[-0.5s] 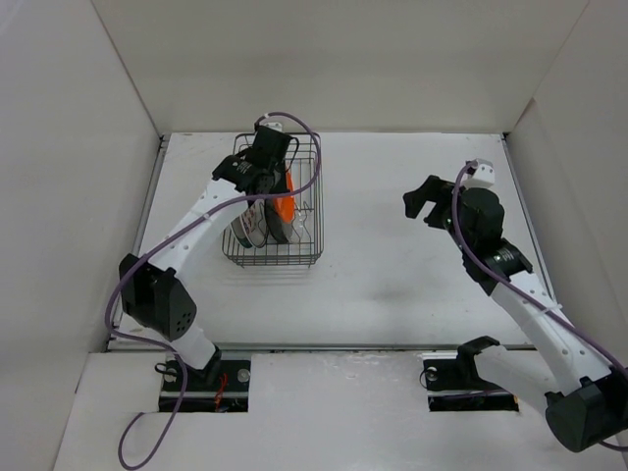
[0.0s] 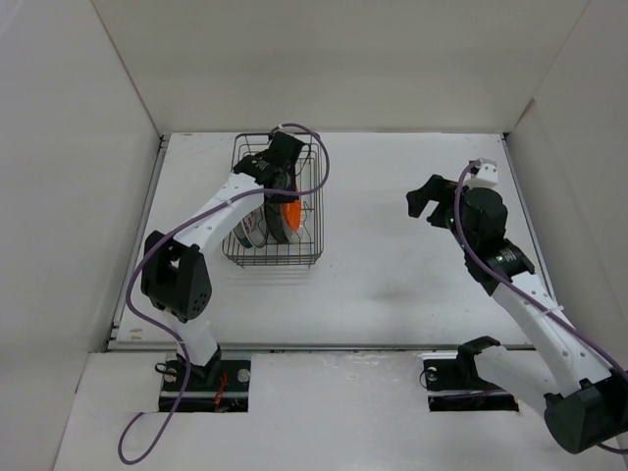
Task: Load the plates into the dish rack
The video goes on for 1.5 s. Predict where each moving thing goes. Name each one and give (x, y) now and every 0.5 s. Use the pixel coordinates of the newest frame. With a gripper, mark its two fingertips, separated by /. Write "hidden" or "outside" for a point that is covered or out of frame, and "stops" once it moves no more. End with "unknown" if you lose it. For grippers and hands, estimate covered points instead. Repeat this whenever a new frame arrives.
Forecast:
orange plate: (291, 204) (301, 217) stops
robot's left gripper: (283, 199)/(286, 199) (286, 195)/(296, 195) (267, 179)/(300, 181) (138, 147)/(187, 138)
robot's right gripper: (410, 192)/(441, 199) (409, 194)/(440, 200) (406, 196)/(437, 201) (437, 170)/(476, 177)

